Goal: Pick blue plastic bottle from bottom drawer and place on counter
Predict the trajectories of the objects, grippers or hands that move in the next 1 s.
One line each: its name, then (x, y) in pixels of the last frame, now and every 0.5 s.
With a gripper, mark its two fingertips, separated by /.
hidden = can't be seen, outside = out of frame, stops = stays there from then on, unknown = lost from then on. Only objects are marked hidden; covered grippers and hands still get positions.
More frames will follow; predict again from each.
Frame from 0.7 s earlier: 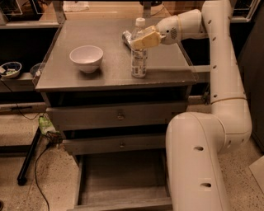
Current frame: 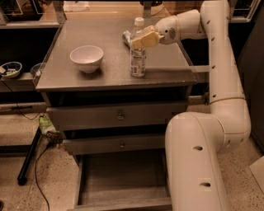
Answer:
robot gripper: (132, 45)/(132, 36) (133, 47)/(133, 35) (138, 51)/(136, 31)

